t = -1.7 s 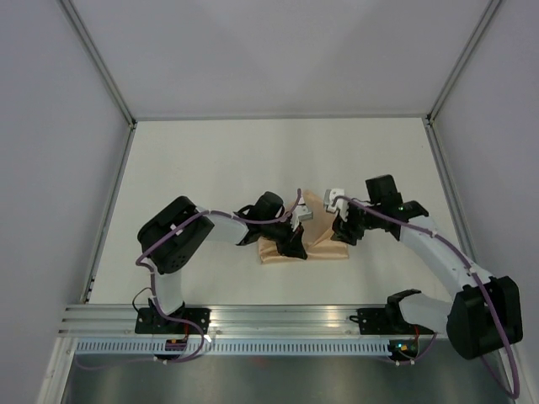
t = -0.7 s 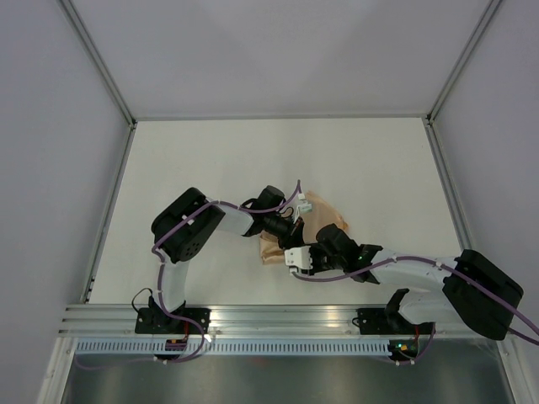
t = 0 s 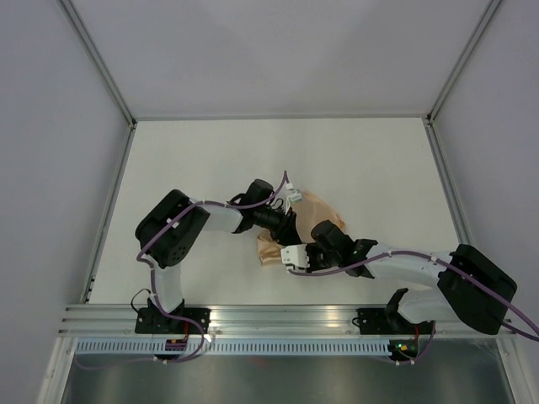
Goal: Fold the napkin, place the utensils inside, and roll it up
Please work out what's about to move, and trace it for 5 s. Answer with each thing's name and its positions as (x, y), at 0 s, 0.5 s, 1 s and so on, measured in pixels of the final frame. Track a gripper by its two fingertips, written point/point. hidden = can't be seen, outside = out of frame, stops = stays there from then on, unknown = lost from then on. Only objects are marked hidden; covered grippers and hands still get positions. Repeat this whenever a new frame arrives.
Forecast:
robot's left gripper: (301, 243)/(303, 247) (273, 205)/(279, 210) (261, 200)/(276, 210) (288, 239)/(296, 256) (298, 240)/(303, 257) (302, 246)/(303, 252) (304, 244)/(305, 249) (304, 244)/(305, 248) (308, 251)/(309, 253) stops
robot's right gripper: (306, 258)/(305, 255) (305, 255)/(304, 252) (304, 250)/(304, 249) (304, 250)/(304, 249) (304, 250)/(304, 249) (304, 250)/(304, 249) (309, 245)/(308, 238) (330, 215)/(333, 203) (321, 259)/(321, 244) (314, 260)/(313, 246) (311, 256)/(311, 251)

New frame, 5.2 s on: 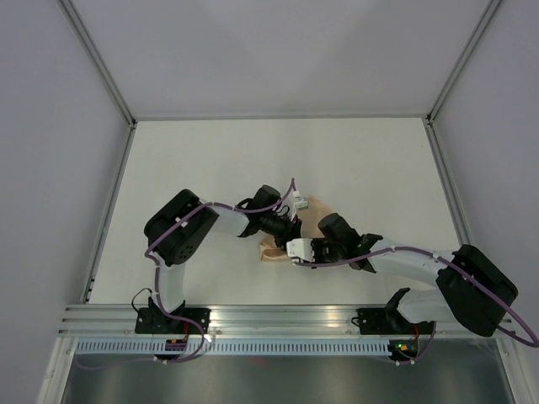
peach cloth napkin: (306, 233) (309, 229) (310, 227) (311, 229) (312, 229) (314, 231) (317, 237) (314, 237) stops
robot's left gripper: (304, 252)/(306, 255) (277, 222)/(283, 226) (276, 218)/(285, 228) (302, 236)/(306, 253) (310, 239)/(312, 251) (314, 247)/(314, 251) (317, 253)/(317, 257) (315, 252)/(316, 255) (316, 254)/(317, 255) (315, 254)/(316, 255) (304, 252)/(306, 255)
robot's right gripper: (310, 256)/(310, 251) (312, 249)/(311, 245) (311, 245)/(310, 243) (311, 247)/(311, 245) (312, 249)/(312, 247) (315, 249)/(315, 245) (329, 217)/(332, 207) (338, 238)/(341, 222) (325, 262)/(325, 244) (317, 253)/(317, 250) (313, 254)/(313, 250)

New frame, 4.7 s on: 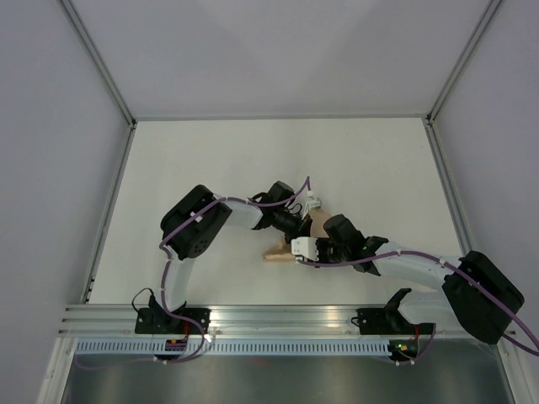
robot's left gripper: (313, 254)/(314, 255) (301, 249)/(303, 253) (272, 221)/(279, 225) (285, 226)/(294, 239) (305, 240)/(308, 256) (311, 245)/(312, 250) (315, 250)/(315, 250) stops
robot's right gripper: (315, 254)/(315, 250) (314, 253)/(314, 249) (313, 246)/(313, 243) (313, 245)/(313, 242) (312, 249)/(312, 247) (313, 251)/(313, 249) (317, 249)/(316, 241) (340, 214)/(344, 203) (329, 252)/(331, 236) (318, 255)/(318, 240) (316, 250)/(316, 245)

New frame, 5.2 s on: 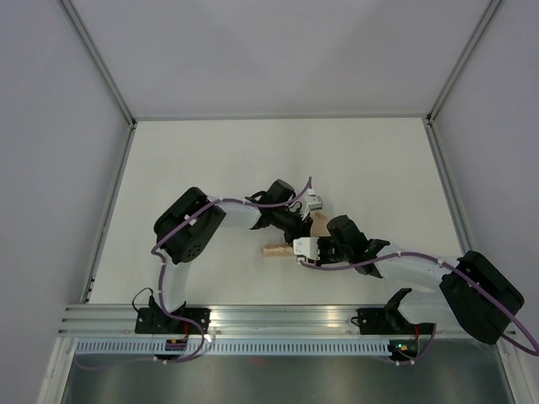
robot's left gripper: (311, 248)/(312, 251) (291, 242)/(295, 245) (267, 213)/(276, 218) (286, 228)/(295, 243) (307, 233)/(311, 250) (311, 233)/(312, 243) (311, 235)/(311, 242) (312, 241)/(313, 245) (313, 242)/(314, 245) (315, 245)/(316, 247) (314, 252)/(315, 253)
robot's right gripper: (315, 250)/(314, 245) (313, 247)/(312, 243) (313, 242)/(312, 239) (312, 241)/(312, 238) (312, 241)/(312, 239) (312, 241)/(312, 239) (312, 241)/(312, 238) (318, 236)/(319, 225) (344, 212)/(351, 198) (330, 259)/(332, 240) (320, 253)/(321, 236)

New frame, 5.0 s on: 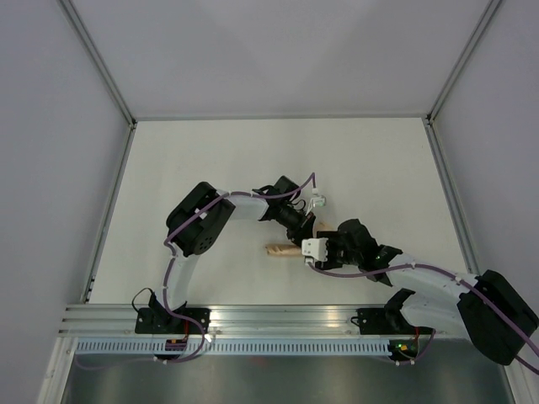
robot's left gripper: (314, 253)/(314, 254) (310, 253)/(311, 254) (305, 249)/(310, 255) (272, 228)/(283, 233) (266, 219)/(282, 233) (300, 232)/(309, 257) (304, 228)/(309, 251) (308, 238)/(308, 244) (311, 242)/(312, 246) (310, 241)/(311, 243) (314, 245)/(315, 247)
robot's right gripper: (320, 254)/(321, 237) (317, 252)/(317, 248) (315, 251)/(315, 247) (316, 245)/(315, 241) (313, 243)/(313, 239) (313, 242)/(313, 239) (314, 243)/(314, 240) (315, 244)/(315, 241) (321, 241)/(321, 230) (337, 221)/(342, 205) (324, 252)/(325, 233)

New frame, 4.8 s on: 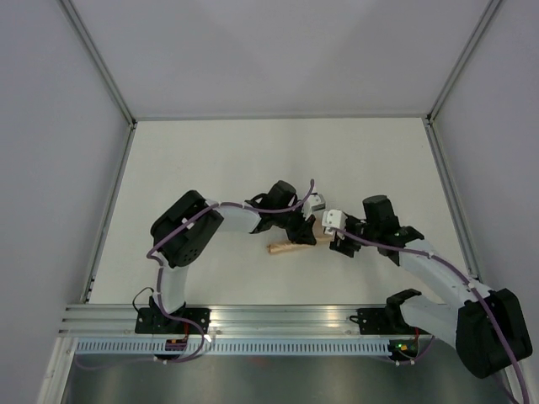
robot's left gripper: (313, 243)/(314, 245) (314, 249)/(315, 251) (313, 250)/(314, 254) (296, 240)/(302, 245) (256, 206)/(272, 214) (280, 215)/(295, 234) (304, 229)/(311, 252) (312, 239)/(314, 250) (315, 241)/(316, 247) (316, 241)/(317, 247) (311, 239)/(312, 243)
robot's right gripper: (329, 246)/(332, 228) (321, 254)/(321, 236) (319, 250)/(319, 245) (316, 249)/(315, 244) (317, 245)/(317, 241) (317, 244)/(316, 240) (316, 246)/(315, 243) (316, 248)/(315, 245) (318, 249)/(317, 243) (341, 213)/(345, 201) (347, 226)/(353, 208)

